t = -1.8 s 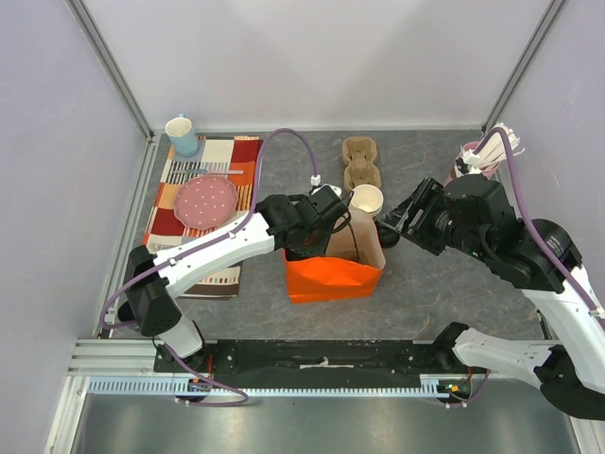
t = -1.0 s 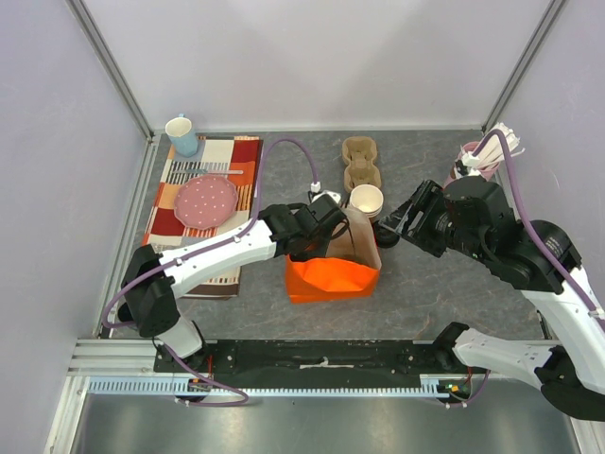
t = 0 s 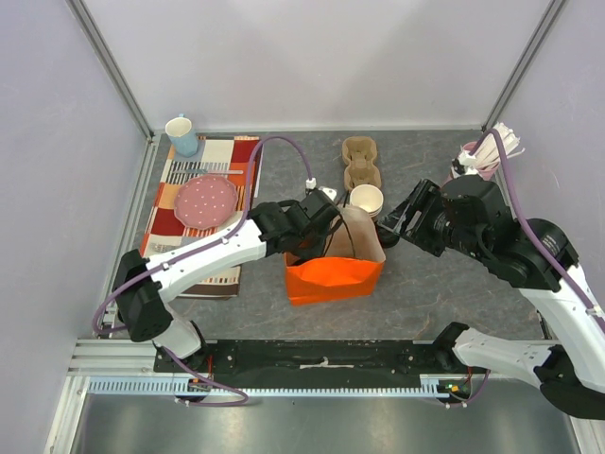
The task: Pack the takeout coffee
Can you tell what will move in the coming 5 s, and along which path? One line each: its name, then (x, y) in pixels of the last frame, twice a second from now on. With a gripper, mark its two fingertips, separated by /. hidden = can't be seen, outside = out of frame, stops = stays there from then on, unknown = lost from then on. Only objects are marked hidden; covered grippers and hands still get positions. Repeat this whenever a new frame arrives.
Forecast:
robot's left gripper: (313, 253)/(321, 255) (315, 240)/(324, 243) (314, 223)/(329, 229) (303, 198)/(321, 210) (280, 165)/(302, 178) (232, 141)/(260, 147) (208, 144)/(236, 146) (196, 163)/(223, 165) (203, 170)/(228, 173) (208, 181)/(232, 185) (209, 181)/(232, 185)
robot's right gripper: (382, 220)/(404, 233) (376, 217)/(399, 229) (369, 209)/(393, 220) (357, 197)/(384, 209) (353, 171)/(381, 184) (375, 124)/(401, 143) (458, 105)/(477, 125) (464, 156)/(488, 156) (470, 158)/(485, 154) (467, 160)/(477, 156) (466, 153)/(468, 152)

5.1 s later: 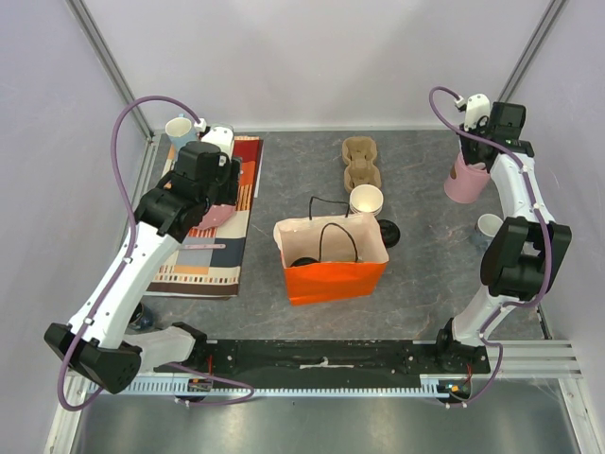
robot's left gripper: (209, 181)/(233, 185) (210, 182)/(234, 186) (211, 183)/(234, 187) (211, 183)/(234, 187) (211, 183)/(234, 187) (213, 185)/(235, 189) (213, 184)/(235, 189) (216, 185)/(237, 191) (213, 199)/(234, 205) (212, 204)/(233, 210) (213, 204)/(234, 210)
robot's right gripper: (467, 153)/(467, 153) (473, 150)/(476, 149) (463, 162)/(477, 156) (462, 156)/(465, 155) (467, 154)/(467, 154) (482, 145)/(482, 145) (515, 103)/(515, 103) (520, 84)/(527, 84) (472, 140)/(493, 139) (468, 151)/(484, 149) (460, 155)/(473, 153)

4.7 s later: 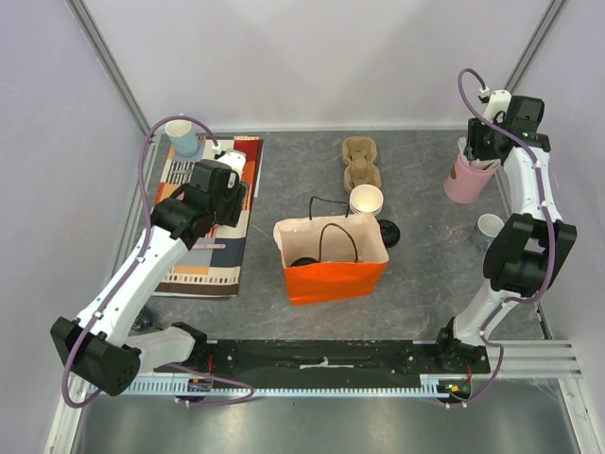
white wrapped straw: (481, 157) (481, 157) (481, 157) (481, 157) (481, 157) (483, 150) hidden (444, 119) (433, 164) (419, 206) (376, 241)
robot's right gripper: (467, 153)/(480, 152) (462, 151)/(472, 149) (470, 151)/(484, 150) (479, 144)/(492, 143) (471, 147)/(476, 147) (487, 136)/(487, 136) (573, 61)/(573, 61) (497, 60)/(497, 60) (452, 149)/(452, 149) (434, 184)/(434, 184) (407, 189)/(411, 189)

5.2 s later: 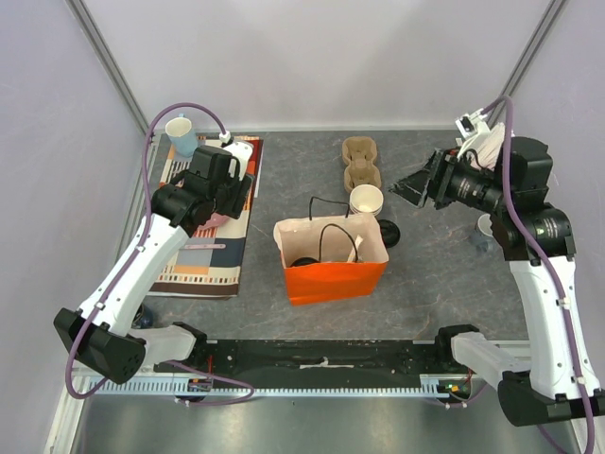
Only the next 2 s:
white wrapped straw: (353, 258) (332, 255) (313, 257) stops
robot's left gripper: (216, 193)/(238, 202) (213, 194)/(237, 204) (199, 204)/(229, 212) (198, 234)/(220, 234) (199, 235)/(221, 234)
robot's right gripper: (390, 185)/(406, 182) (405, 156)/(436, 159) (449, 180)/(487, 189) (448, 219)/(484, 228) (445, 224)/(479, 234)

